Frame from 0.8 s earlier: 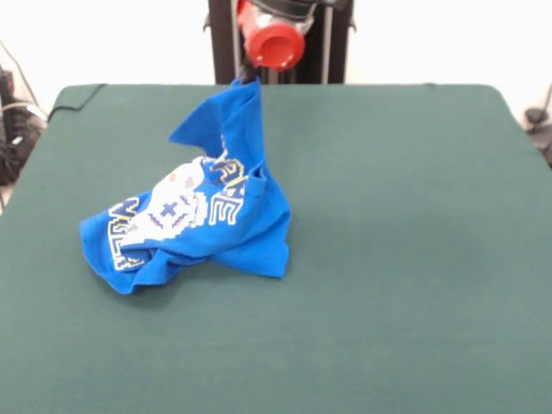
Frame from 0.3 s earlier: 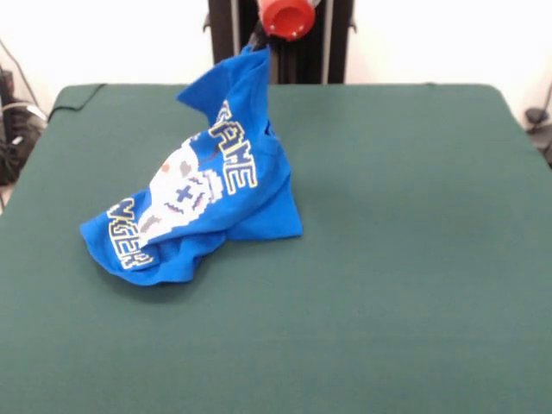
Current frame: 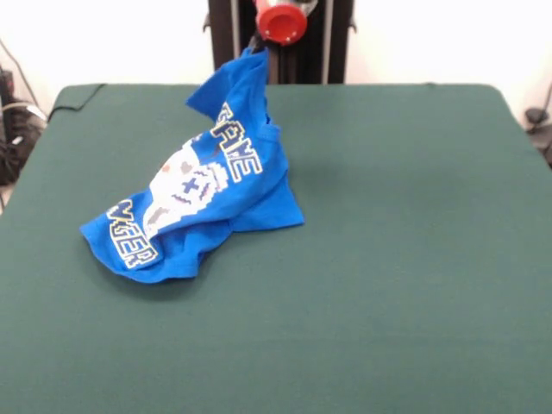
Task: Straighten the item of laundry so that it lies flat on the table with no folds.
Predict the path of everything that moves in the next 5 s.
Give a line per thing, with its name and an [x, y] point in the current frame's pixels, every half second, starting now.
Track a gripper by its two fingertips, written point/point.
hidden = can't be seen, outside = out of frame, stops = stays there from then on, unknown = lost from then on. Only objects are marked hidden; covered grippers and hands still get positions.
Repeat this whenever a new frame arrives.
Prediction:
gripper: [245, 65]/[245, 65] [237, 95]/[236, 79] [230, 86]/[232, 70] outside outside outside outside outside outside outside outside/[7, 129]

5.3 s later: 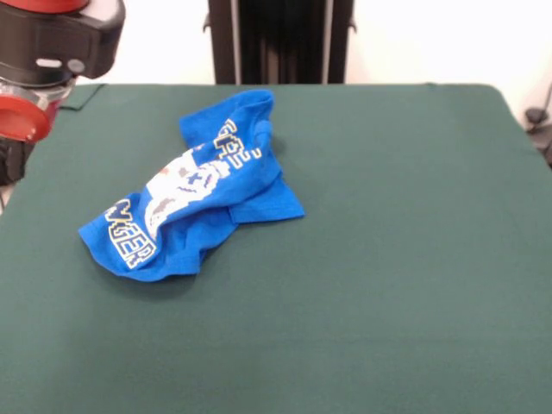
gripper: [14, 170]/[25, 141] [62, 178]/[68, 148] [120, 196]/[120, 164] [146, 224]/[144, 193] [178, 240]/[177, 209] [199, 239]/[198, 208] [220, 247]/[220, 215] [241, 268]/[243, 237] [252, 269]/[254, 238] [275, 271]/[275, 240] [267, 272]/[267, 241]

